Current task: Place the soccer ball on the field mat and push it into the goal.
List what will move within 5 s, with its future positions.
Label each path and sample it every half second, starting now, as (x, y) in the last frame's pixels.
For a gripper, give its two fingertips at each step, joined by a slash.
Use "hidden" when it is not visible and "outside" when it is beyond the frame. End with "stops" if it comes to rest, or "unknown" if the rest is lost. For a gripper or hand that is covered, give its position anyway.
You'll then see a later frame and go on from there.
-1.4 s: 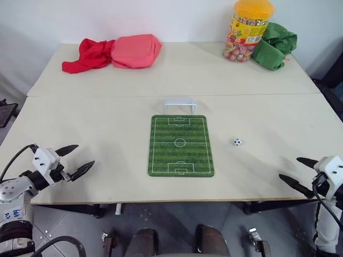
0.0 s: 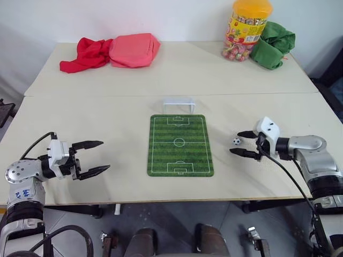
small black-and-white soccer ball: (237, 141) (220, 139) (215, 138) hidden hidden hidden hidden hidden (252, 149) stops
left gripper: (103, 142)/(110, 165) (105, 141)/(112, 164) (106, 140)/(114, 163) (106, 141)/(115, 164) (105, 141)/(115, 163) (106, 137)/(115, 159) (107, 135)/(116, 157) (109, 135)/(118, 157) stops
right gripper: (237, 134)/(229, 150) (235, 136)/(232, 142) (233, 134)/(231, 137) (230, 131)/(227, 137) (231, 132)/(226, 139) (234, 134)/(229, 142) (238, 132)/(232, 141) (251, 132)/(242, 142) (260, 133)/(247, 147) (257, 138)/(244, 152) (250, 142)/(242, 151)

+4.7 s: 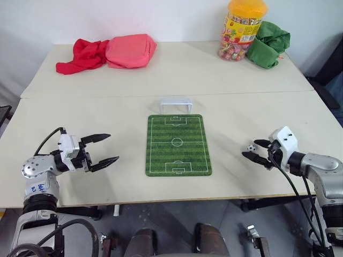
small black-and-white soccer ball: (251, 148) (251, 147) (222, 152) (188, 163) (176, 167) (176, 165) (176, 164) (176, 164) (175, 152) (176, 120) (180, 106)
left gripper: (111, 135)/(120, 156) (110, 137)/(119, 159) (113, 145)/(120, 168) (115, 153)/(122, 177) (115, 156)/(122, 181) (115, 153)/(122, 178) (116, 149)/(123, 173) (117, 143)/(123, 167) (117, 150)/(122, 174) (116, 149)/(121, 173) (103, 140)/(112, 161)
right gripper: (254, 141)/(242, 153) (247, 143)/(243, 149) (218, 148)/(216, 156) (184, 159)/(185, 168) (170, 163)/(173, 174) (169, 159)/(173, 176) (168, 154)/(171, 169) (171, 167)/(171, 171) (172, 157)/(172, 159) (185, 135)/(185, 136) (218, 129)/(215, 139)

